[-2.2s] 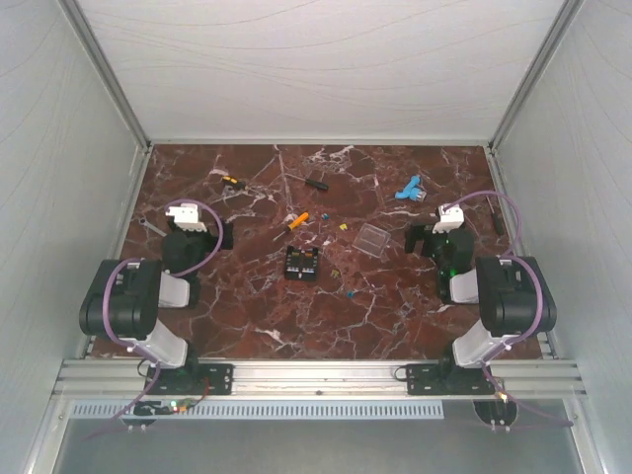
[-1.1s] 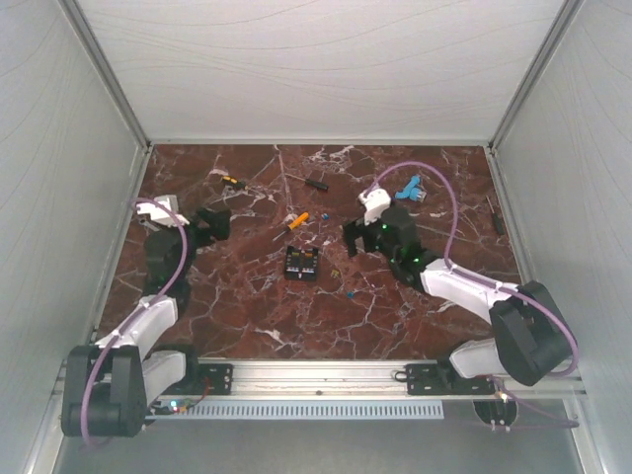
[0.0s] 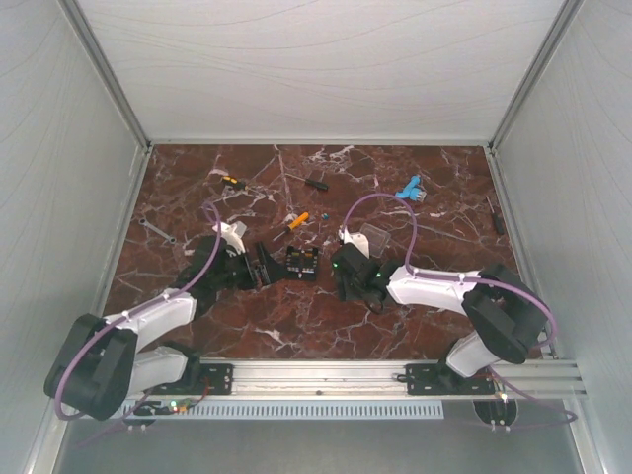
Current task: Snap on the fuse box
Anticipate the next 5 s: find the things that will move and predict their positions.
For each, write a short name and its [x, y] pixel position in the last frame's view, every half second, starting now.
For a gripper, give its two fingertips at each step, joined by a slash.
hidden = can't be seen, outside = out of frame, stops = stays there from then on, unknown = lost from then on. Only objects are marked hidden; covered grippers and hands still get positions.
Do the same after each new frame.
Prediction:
left gripper: [287, 269]/[285, 275] [290, 271]/[288, 276] [293, 271]/[291, 276] [295, 272]/[293, 276] [296, 271]/[294, 275] [298, 269]/[296, 273] [301, 269]/[300, 273] [308, 268]/[307, 272] stops
right gripper: [344, 300]/[339, 282] [356, 298]/[352, 284] [356, 298]/[352, 288] [354, 297]/[352, 290] [354, 296]/[352, 291] [350, 292]/[348, 287] [339, 281]/[337, 277] [321, 278]/[320, 274] [309, 279]/[308, 275] stops

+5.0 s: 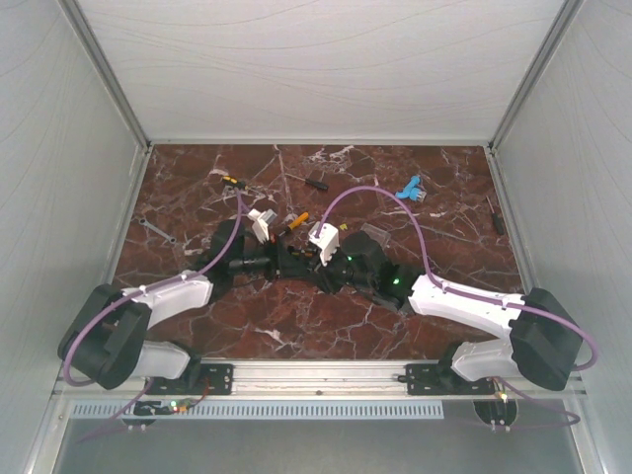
black fuse box: [301, 264] [301, 264] [301, 264] [301, 264] [301, 264] [301, 264] [301, 264] [301, 264] [301, 264] [309, 273] [312, 276]
small blue fuse: hidden [304, 265] [297, 258] [301, 258] [301, 259] [304, 258] [331, 258] hidden hidden hidden hidden
left gripper: [310, 269]/[309, 273] [300, 262]/[299, 266] [295, 256]/[295, 260] [299, 256]/[299, 260] [301, 255]/[301, 259] [302, 256]/[302, 259] [304, 253]/[303, 259] [295, 253]/[294, 260] [288, 254]/[286, 261] [296, 261]/[293, 269] [299, 267]/[296, 276]
right gripper: [306, 278]/[305, 275] [307, 265]/[307, 261] [312, 257]/[311, 253] [306, 257]/[306, 253] [304, 258]/[304, 254] [305, 257]/[305, 253] [332, 258]/[332, 254] [342, 262]/[342, 258] [343, 265]/[343, 261] [343, 269]/[343, 265] [342, 274]/[342, 270]

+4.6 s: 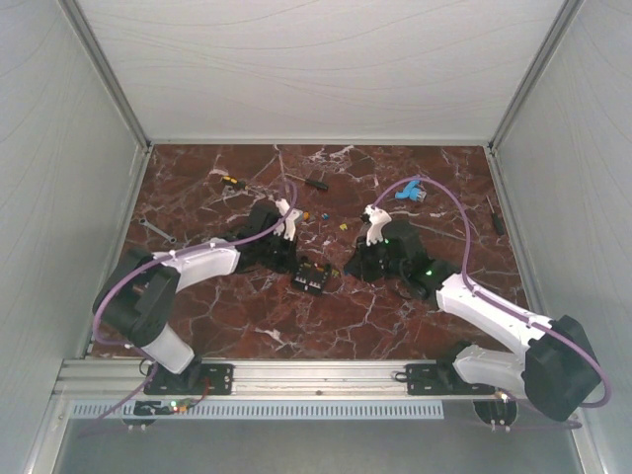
left gripper: [298, 264]/[295, 272] [299, 269]/[296, 277] [300, 274]/[297, 282] [297, 273]/[294, 281] [294, 271]/[292, 278] [296, 275]/[294, 282] [297, 270]/[295, 277] [293, 266]/[291, 271] [287, 267]/[286, 270] [291, 273]/[290, 277] [295, 276]/[294, 280]
right gripper: [344, 271]/[344, 267] [342, 275]/[342, 271] [340, 279]/[340, 275] [335, 278]/[334, 274] [327, 274]/[326, 270] [328, 274]/[327, 270] [323, 272]/[323, 268] [317, 269]/[319, 266] [314, 266]/[316, 264] stops

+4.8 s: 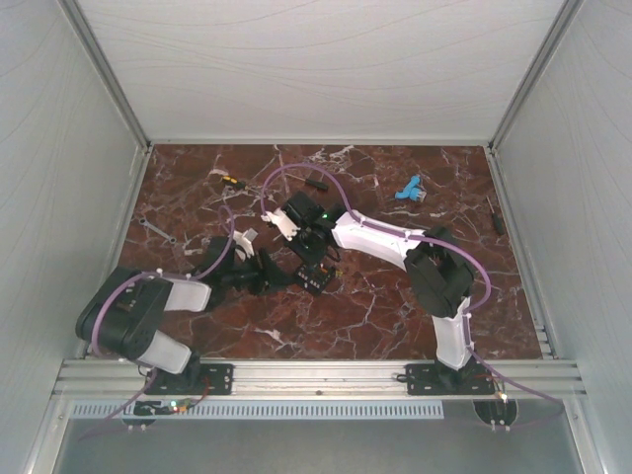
left gripper: [294, 278]/[293, 282] [297, 273]/[296, 277] [301, 267]/[299, 271] stops

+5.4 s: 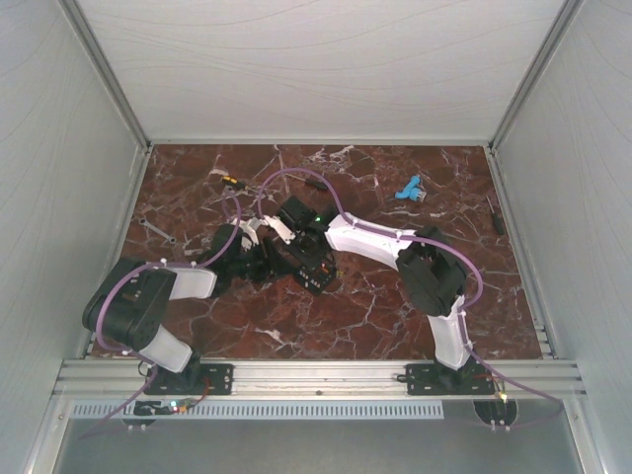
right gripper: [312, 270]/[316, 267] [315, 268]/[318, 266] [319, 267]/[322, 265] [325, 265]/[328, 263] stops

